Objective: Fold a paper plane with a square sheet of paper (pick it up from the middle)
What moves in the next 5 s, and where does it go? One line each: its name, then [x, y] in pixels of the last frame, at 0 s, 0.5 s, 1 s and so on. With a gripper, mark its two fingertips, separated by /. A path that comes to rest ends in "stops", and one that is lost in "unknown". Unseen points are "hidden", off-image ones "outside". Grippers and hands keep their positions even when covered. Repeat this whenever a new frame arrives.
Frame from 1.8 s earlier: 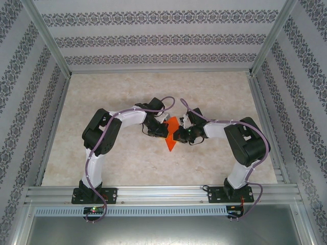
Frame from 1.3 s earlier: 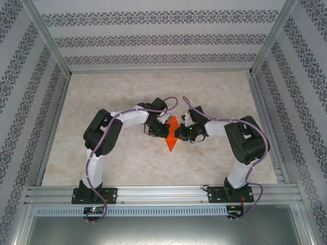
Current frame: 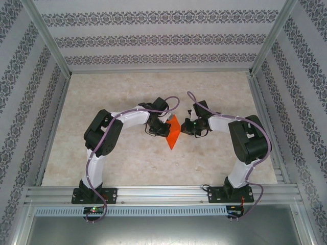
robot's right gripper: [182, 131]/[182, 131] [177, 130]/[177, 130] [180, 130]/[180, 130] [180, 129]/[180, 129] [172, 141]/[172, 141] [171, 142]/[171, 142] [170, 144]/[170, 144] [170, 148]/[170, 148] [169, 149]/[169, 149] [168, 151]/[168, 151] [170, 147]/[170, 147]

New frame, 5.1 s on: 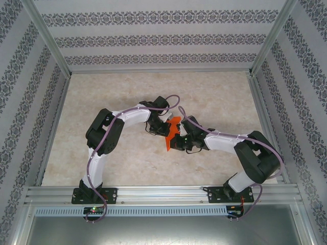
robot's right gripper: [170, 147]/[170, 147] [166, 150]/[166, 150] [177, 136]/[178, 136] [181, 132]/[184, 133] [178, 130]/[181, 132] [176, 131]/[177, 131] [178, 134]/[178, 134] stops

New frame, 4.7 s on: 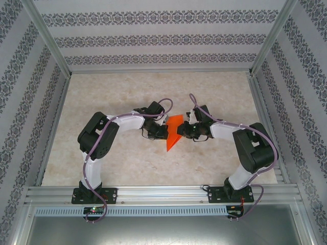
robot's right gripper: [177, 133]/[179, 134] [177, 134]/[179, 135] [176, 135]/[177, 135] [175, 137]/[177, 138] [177, 139]/[177, 139] [174, 137]/[175, 137] [173, 136]/[174, 136] [171, 136]/[172, 136] [170, 135]/[171, 136] [170, 135]/[172, 136] [170, 131]/[172, 132]

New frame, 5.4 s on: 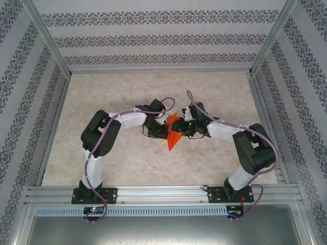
robot's right gripper: [171, 129]/[174, 130] [172, 131]/[175, 132] [175, 133]/[175, 133] [173, 133]/[173, 133] [170, 133]/[170, 133] [169, 134]/[169, 134] [169, 136]/[169, 136] stops

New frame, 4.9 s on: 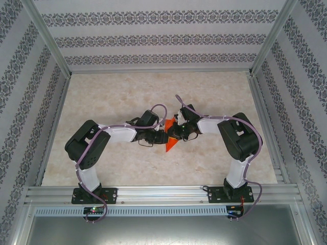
robot's right gripper: [167, 136]/[168, 137] [168, 137]/[168, 137] [168, 136]/[169, 137] [172, 131]/[172, 131] [171, 131]/[171, 131] [173, 129]/[173, 129] [174, 125]/[174, 125] [177, 118]/[177, 118] [181, 114]/[181, 114] [173, 127]/[173, 127] [172, 128]/[172, 128]

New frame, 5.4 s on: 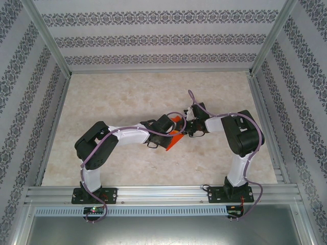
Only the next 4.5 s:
robot's left gripper: [166, 141]/[168, 142] [165, 140]/[169, 142] [170, 137]/[173, 138] [170, 146]/[172, 146] [170, 146]/[172, 146] [170, 147]/[171, 147] [170, 147]/[171, 147] stops
robot's right gripper: [174, 129]/[174, 129] [175, 130]/[175, 130] [174, 130]/[174, 130] [174, 130]/[174, 130] [174, 130]/[174, 130] [175, 130]/[175, 130] [176, 130]/[176, 130] [176, 132]/[177, 132] [171, 138]/[171, 138] [171, 138]/[171, 138]

